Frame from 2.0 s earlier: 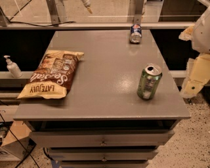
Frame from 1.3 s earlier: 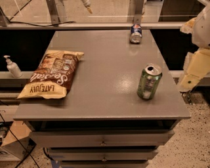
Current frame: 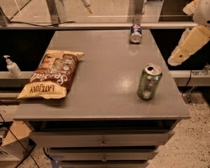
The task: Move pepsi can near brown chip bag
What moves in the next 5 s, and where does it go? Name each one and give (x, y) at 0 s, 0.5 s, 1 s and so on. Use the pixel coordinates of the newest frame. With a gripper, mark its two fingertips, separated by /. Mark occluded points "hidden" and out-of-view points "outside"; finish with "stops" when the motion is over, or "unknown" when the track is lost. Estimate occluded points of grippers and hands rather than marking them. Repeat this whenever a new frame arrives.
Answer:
robot gripper: (170, 63)/(185, 10) (162, 52)/(185, 5) (157, 44)/(187, 5) (155, 42)/(189, 10) (154, 40)/(188, 15) (147, 41)/(179, 20) (141, 41)/(170, 24) (132, 41)/(159, 27) (128, 40)/(153, 29) (125, 40)/(148, 30) (123, 39)/(145, 31)

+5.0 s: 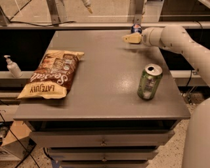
blue Pepsi can: (136, 33) (135, 33) (134, 33) (132, 27) (129, 21) (127, 17) (125, 18) (119, 22) (114, 29) (108, 38) (106, 41)
robot gripper: (123, 39)/(145, 31) (123, 38)/(141, 31) (127, 37)/(135, 30) (126, 32)/(134, 24) (125, 27)/(134, 18) (123, 23)/(133, 14) (122, 24)/(131, 14) (119, 29)/(127, 17) (116, 36)/(123, 21) (112, 45)/(116, 30) (110, 48)/(114, 32)

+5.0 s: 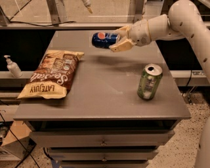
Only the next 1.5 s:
blue Pepsi can: (106, 41) (102, 45) (98, 51) (92, 59)
robot gripper: (110, 48)/(114, 32) (107, 52)/(110, 36) (104, 58)/(105, 42) (99, 66)/(99, 49)

